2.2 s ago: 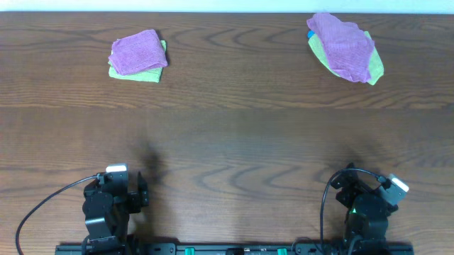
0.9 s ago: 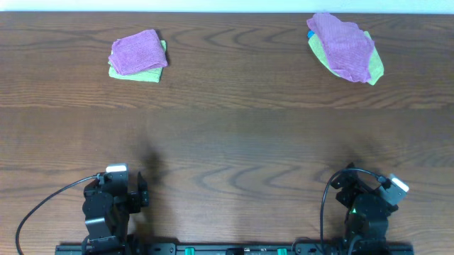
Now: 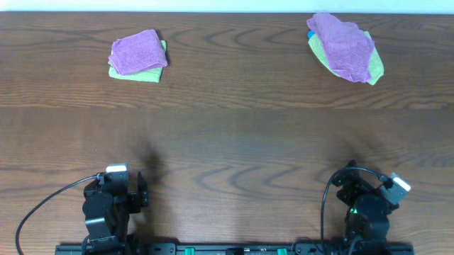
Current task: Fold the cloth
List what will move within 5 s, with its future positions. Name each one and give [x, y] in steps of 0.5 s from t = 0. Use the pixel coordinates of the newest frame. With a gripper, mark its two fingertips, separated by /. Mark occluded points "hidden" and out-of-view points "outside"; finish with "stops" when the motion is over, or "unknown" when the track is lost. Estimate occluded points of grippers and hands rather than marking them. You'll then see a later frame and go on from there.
purple cloth: [344, 47] [344, 47] [344, 47] [344, 47] [344, 47] [344, 47] [344, 44] [345, 42] [374, 47] [373, 47] [325, 42]
green cloth: [348, 56] [348, 56] [348, 56] [348, 56] [348, 56] [348, 56] [349, 55] [350, 55] [340, 64] [334, 69] [334, 69]
robot's right gripper: [352, 161]/[381, 183] [337, 124]/[366, 139] [330, 73]/[367, 85] [344, 66]/[377, 77] [347, 43]/[376, 51] [342, 46]/[355, 50] [355, 32]/[355, 32] [352, 23]/[352, 23] [367, 17]/[367, 17] [381, 24]/[381, 24] [322, 12]/[322, 12]

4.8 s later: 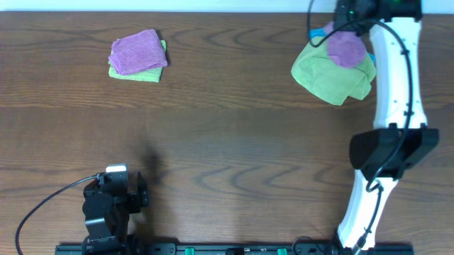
purple cloth: [345, 44] [297, 39] [287, 62] [296, 74] [293, 98] [282, 128] [274, 137] [266, 141] [258, 144] stops
robot's right gripper: [344, 19]/[344, 19] [293, 21]/[293, 21] [281, 45]/[281, 45] [298, 48]/[298, 48] [297, 109]/[297, 109] [285, 132]/[285, 132] [245, 115]/[248, 113] [263, 123]/[300, 106] [278, 129]/[278, 129] [295, 147]/[295, 147] [304, 145]/[304, 145]

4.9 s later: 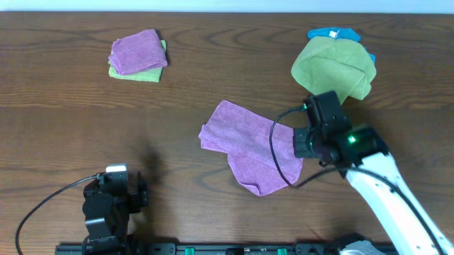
purple cloth: [257, 145] [257, 145] [256, 145] [254, 143] [253, 142] [253, 138] [253, 134] [253, 132] [254, 130] stops
robot's right gripper: [305, 140]/[305, 140] [300, 152]/[300, 152] [300, 153]/[300, 153] [297, 151]/[297, 151] [289, 136]/[289, 136] [285, 122]/[285, 122] [279, 107]/[279, 107] [281, 106]/[281, 106] [286, 92]/[286, 92] [285, 86]/[286, 86] [244, 87]/[244, 87]

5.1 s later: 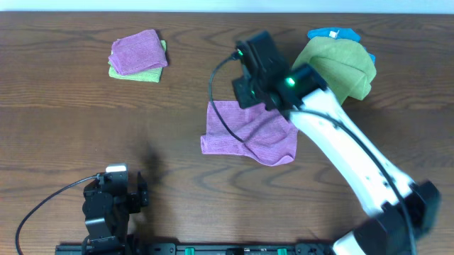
purple cloth: [255, 128] [255, 128] [255, 128] [255, 128] [252, 126] [247, 123] [243, 120] stops
robot's right gripper: [247, 88]/[247, 88] [235, 116]/[235, 116] [213, 114]/[213, 114] [214, 117]/[214, 117] [212, 115]/[212, 115] [201, 99]/[201, 99] [217, 85]/[217, 85] [199, 84]/[199, 84] [198, 80]/[198, 80] [227, 59]/[227, 59] [270, 48]/[270, 48]

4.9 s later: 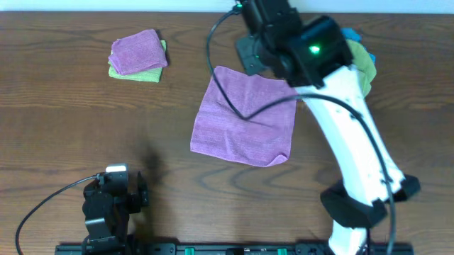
purple cloth: [245, 118] [245, 118] [245, 118] [245, 118] [245, 118] [245, 118] [245, 118] [245, 118] [247, 120] [255, 125] [255, 125]
robot's right gripper: [262, 46]/[262, 46] [310, 53]/[310, 53] [324, 110]/[324, 110] [319, 153]/[319, 153] [296, 163]/[296, 163] [281, 154]/[281, 154] [281, 149]/[281, 149] [280, 151]/[280, 151] [283, 167]/[283, 167] [297, 174]/[297, 174] [298, 158]/[298, 158]

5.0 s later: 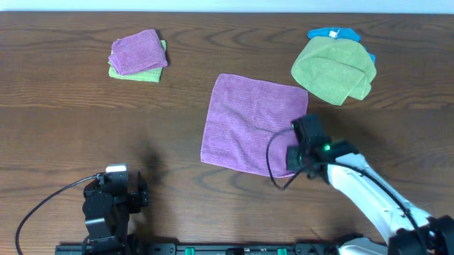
robot's left gripper: [102, 176]/[138, 174] [102, 176]/[138, 174] [105, 174]/[141, 173] [141, 172]/[165, 166] [152, 174]/[170, 166] [167, 175]/[189, 176] [191, 179]/[217, 184] [196, 165]/[224, 171] [196, 165]/[224, 168] [199, 154]/[227, 159] [194, 154]/[220, 157]
robot's right gripper: [298, 158]/[298, 158] [283, 114]/[320, 117] [278, 113]/[317, 112] [278, 113]/[314, 111] [278, 125]/[316, 122] [305, 157]/[345, 157] [282, 179]/[312, 181] [276, 182]/[301, 185] [273, 181]/[301, 184] [279, 182]/[307, 187] [281, 173]/[308, 179]

